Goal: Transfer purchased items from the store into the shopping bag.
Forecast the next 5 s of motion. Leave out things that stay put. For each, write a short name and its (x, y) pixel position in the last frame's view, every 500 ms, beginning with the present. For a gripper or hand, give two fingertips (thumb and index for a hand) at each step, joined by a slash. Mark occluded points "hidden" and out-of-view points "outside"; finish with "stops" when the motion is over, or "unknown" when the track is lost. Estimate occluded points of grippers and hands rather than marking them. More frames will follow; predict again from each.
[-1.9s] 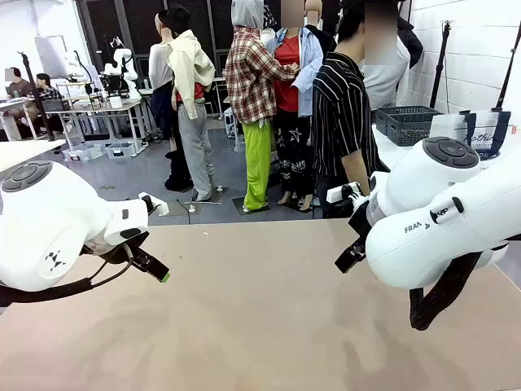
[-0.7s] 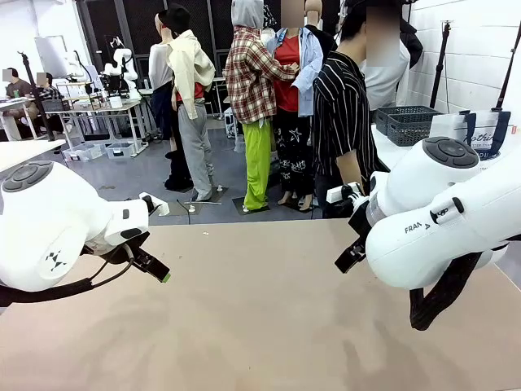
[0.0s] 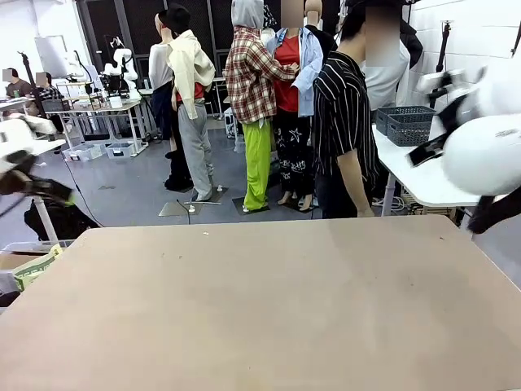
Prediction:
white shopping bag with navy handles: hidden (476, 143) (476, 143) (476, 143) (475, 143) (463, 132) (441, 123) (406, 135) (358, 138) (294, 149) (254, 163)
hand on the left: (375, 226)/(371, 233) (380, 215)/(377, 224) (405, 169)/(404, 177) (428, 147)/(438, 151) (432, 146)/(445, 153) (420, 139)/(434, 146) (396, 134)/(410, 139) (357, 137)/(370, 145) (316, 140)/(326, 147) (272, 145)/(277, 152) outside
hand on the right: outside outside outside outside outside outside outside (356, 194)/(359, 199) (344, 200)/(347, 205) (336, 206)/(340, 212) (337, 218)/(343, 226)

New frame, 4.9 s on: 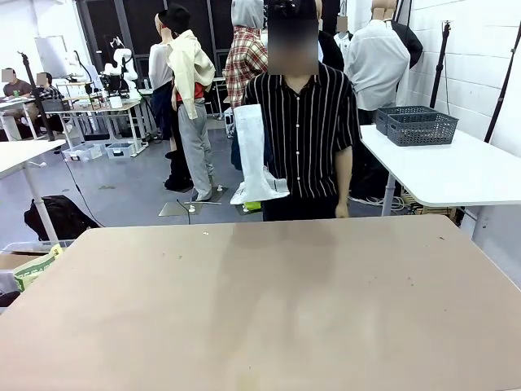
white shopping bag with navy handles: (254, 159) (253, 181) (223, 204) (233, 254) stops
left gripper: outside outside outside outside outside outside outside outside outside (124, 165)/(115, 162) (153, 159)/(142, 156)
right gripper: outside outside outside outside outside outside outside outside outside (421, 165)/(460, 167) (382, 171)/(429, 171)
hand on the left: outside (265, 155)/(273, 160) (240, 168)/(247, 175) (243, 194)/(251, 200) outside outside outside outside outside outside outside

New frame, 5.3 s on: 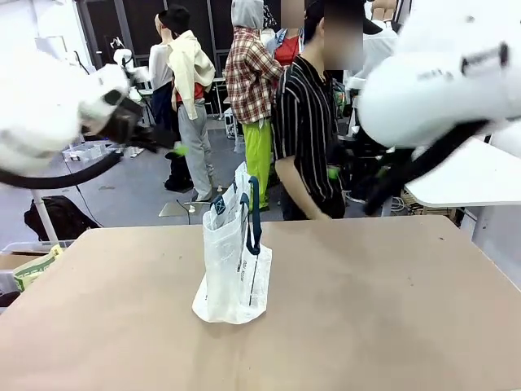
white shopping bag with navy handles: (233, 253) (233, 253) (233, 253) (233, 253) (233, 253) (233, 253) (233, 251) (232, 244) (221, 236) (210, 239) (205, 242)
dark gray plastic basket: hidden (421, 129) (421, 129) (421, 129) (421, 129) (421, 130) (420, 130) (415, 129) (414, 130) (402, 138) (382, 146)
left gripper: (185, 152)/(173, 150) (222, 152)/(208, 152) (233, 166)/(215, 170) (232, 183)/(214, 188) (233, 191)/(213, 195) (230, 195)/(214, 198) (225, 194)/(216, 196) (223, 193)/(217, 194) (189, 190)/(185, 192) (159, 196)/(156, 199) (154, 195)/(151, 197)
right gripper: (331, 177)/(381, 174) (300, 169)/(348, 173) (272, 182)/(318, 186) (236, 200)/(279, 202) (227, 205)/(265, 207) (235, 211)/(263, 209) (247, 211)/(259, 210) (253, 206)/(259, 206) (260, 203)/(265, 204) (264, 208)/(268, 209) (261, 212)/(265, 213)
hand on the left: (334, 222)/(333, 231) (377, 167)/(380, 175) (407, 142)/(410, 150) (424, 129)/(429, 137) (423, 118)/(437, 128) (424, 118)/(436, 128) (422, 116)/(435, 124) (411, 116)/(425, 123) (398, 118)/(415, 124) (379, 125)/(396, 132) (349, 134)/(367, 139)

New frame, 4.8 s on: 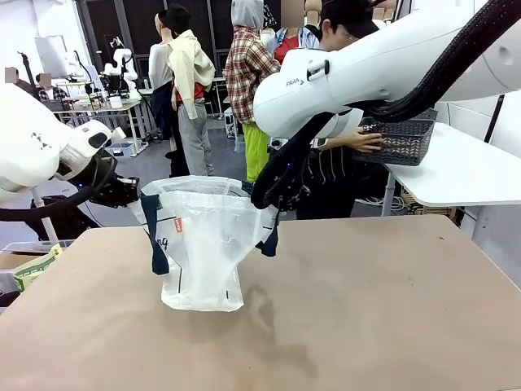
dark gray plastic basket: (392, 141) (366, 155) (350, 171) (357, 194) (354, 219) (355, 246) (357, 257) stops
brown spiral notebook: hidden (370, 165) (354, 182) (357, 203) (354, 228) (355, 253) (356, 262) stops
black and red scissors: hidden hidden (339, 177) (340, 196) (334, 221) (335, 246) (337, 257) stops
white marker pen: hidden hidden (346, 165) (361, 183) (357, 206) (358, 229) (361, 238) stops
red-handled screwdriver: hidden hidden hidden (335, 187) (328, 209) (328, 232) (331, 240) stops
left gripper: (148, 195)/(146, 198) (162, 193)/(160, 196) stops
hand on the left: (363, 129)/(382, 135) (328, 143)/(344, 145) (309, 157)/(313, 167) (315, 160)/(313, 175) (306, 180)/(304, 201) (305, 202)/(301, 223) (305, 211)/(302, 232) (303, 209)/(303, 233) stops
hand on the right: outside outside (366, 141)/(372, 151) (379, 159)/(388, 173) (376, 179)/(388, 193) (378, 201)/(391, 214) (379, 208)/(391, 220) (375, 203)/(387, 215) stops

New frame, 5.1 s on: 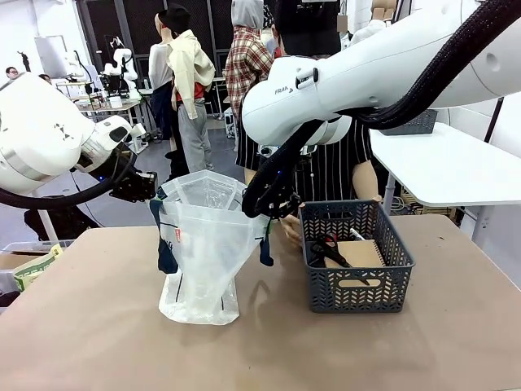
brown spiral notebook: (356, 262) (356, 262) (356, 262) (361, 261) (354, 182) (298, 140) (230, 112) (211, 201) (209, 256) (210, 261) (210, 261)
white marker pen: (361, 238) (361, 238) (361, 238) (359, 236) (348, 243) stops
hand on the left: (304, 205)/(302, 234) (314, 217)/(306, 230) (337, 245)/(328, 260) (349, 255)/(340, 266) (342, 167)/(336, 175) (292, 117)/(285, 127) (232, 82)/(224, 96) (215, 162)/(202, 168) (227, 163)/(215, 165) (282, 167)/(284, 172) (320, 205)/(330, 212)

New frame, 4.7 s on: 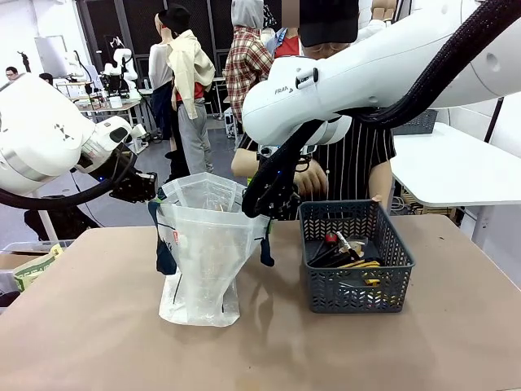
black and red scissors: (331, 259) (331, 259) (331, 259) (331, 258) (343, 217) hidden (221, 164) (212, 219) (204, 275) stops
hand on the left: (313, 189)/(323, 195) (326, 216)/(335, 224) (339, 243)/(346, 252) (344, 257)/(338, 266) (345, 222)/(351, 225) outside (230, 156)/(208, 172) (232, 161)/(208, 176) (233, 165)/(207, 180) outside (352, 259)/(363, 263)

